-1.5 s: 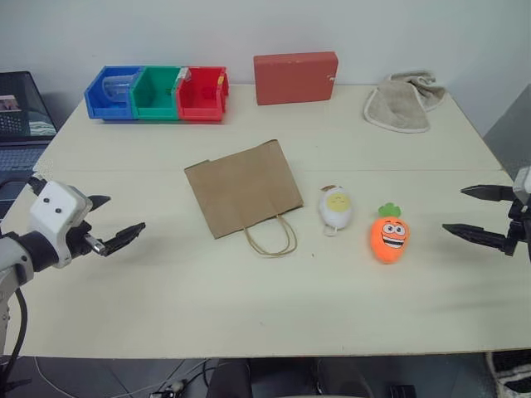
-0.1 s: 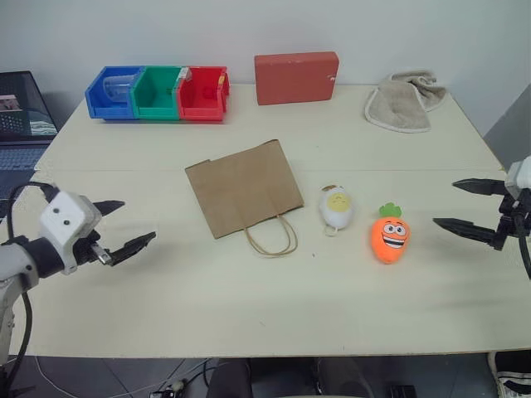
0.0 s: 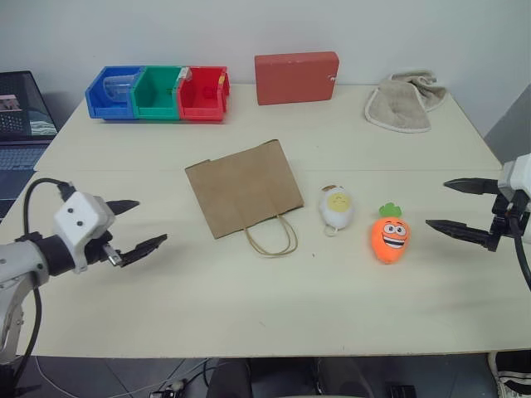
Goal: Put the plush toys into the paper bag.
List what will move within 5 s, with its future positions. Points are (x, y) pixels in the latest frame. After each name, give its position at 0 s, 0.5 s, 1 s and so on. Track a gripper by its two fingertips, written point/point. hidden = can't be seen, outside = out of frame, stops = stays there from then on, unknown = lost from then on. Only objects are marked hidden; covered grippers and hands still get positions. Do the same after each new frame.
brown paper bag: (246, 190) (246, 190) (246, 190) (248, 190) (249, 188) (252, 183) (254, 180) (255, 178) (256, 176) (259, 176) (260, 176)
left gripper: (140, 203)/(168, 236) (191, 218)/(208, 242) (241, 234)/(249, 248) (273, 240)/(273, 243) (270, 213)/(270, 217) (274, 187)/(274, 190) (273, 173)/(273, 176) (269, 161)/(269, 164) (265, 149)/(265, 153) (270, 159)/(270, 162) (273, 160)/(273, 164)
right gripper: (443, 184)/(426, 221) (420, 200)/(405, 241) (398, 216)/(384, 260) (369, 225)/(357, 266) (303, 219)/(298, 232) (264, 206)/(263, 211) (250, 198)/(248, 205) (248, 191)/(242, 202) (245, 184)/(236, 199) (280, 191)/(269, 216) (332, 204)/(317, 230)

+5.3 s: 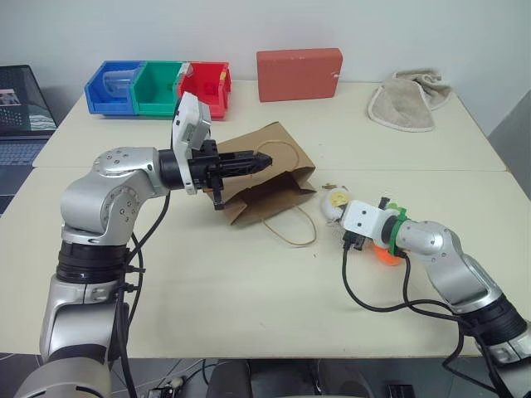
white egg plush toy: (336, 205) (315, 193) (275, 192) (252, 192) (254, 195) (254, 197) (253, 196) (251, 194) (252, 195) (254, 195) (261, 193)
orange carrot plush toy: (390, 236) (393, 236) (394, 236) (395, 236) (395, 236) (386, 233) (341, 216) (296, 200) (275, 178) (273, 176) (280, 173)
left gripper: (272, 159)/(272, 163) (274, 148)/(274, 151) (275, 144)/(275, 148) (275, 143)/(275, 147) (277, 149)/(277, 153) (282, 156)/(282, 159) (279, 150)/(279, 153) (276, 144)/(276, 148) (275, 143)/(275, 147) (275, 137)/(275, 140) (272, 120)/(272, 123)
right gripper: (339, 207)/(331, 221) (329, 193)/(329, 205) (281, 192)/(280, 200) (259, 186)/(252, 203) (315, 192)/(302, 230) (387, 219)/(378, 259) (346, 210)/(343, 236) (305, 200)/(308, 212) (279, 177)/(281, 190) (297, 187)/(290, 229) (316, 188)/(309, 222)

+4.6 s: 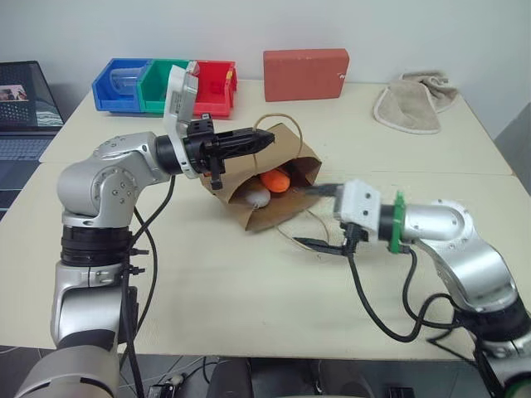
brown paper bag: (264, 176) (273, 171) (282, 167) (289, 166) (292, 165) (295, 164) (295, 164) (296, 164) (299, 166) (301, 167) (311, 181)
white egg plush toy: (255, 195) (262, 192) (270, 190) (274, 190) hidden hidden hidden hidden hidden hidden hidden
orange carrot plush toy: (274, 176) (282, 173) (290, 170) (296, 172) hidden hidden hidden hidden hidden hidden hidden
left gripper: (275, 135)/(275, 138) (271, 116)/(272, 120) (268, 97)/(269, 101) (268, 86)/(270, 92) (257, 87)/(269, 101) (246, 87)/(267, 109) (239, 126)/(256, 150) (237, 155)/(252, 178) (249, 160)/(262, 178) (261, 166)/(272, 178) (272, 179)/(274, 183)
right gripper: (302, 190)/(293, 239) (320, 187)/(314, 218) (337, 184)/(334, 198) (349, 180)/(348, 184) (357, 154)/(353, 158) (365, 127)/(358, 132) (374, 139)/(355, 170) (362, 161)/(348, 203) (356, 167)/(340, 211) (350, 173)/(333, 218) (368, 179)/(350, 224)

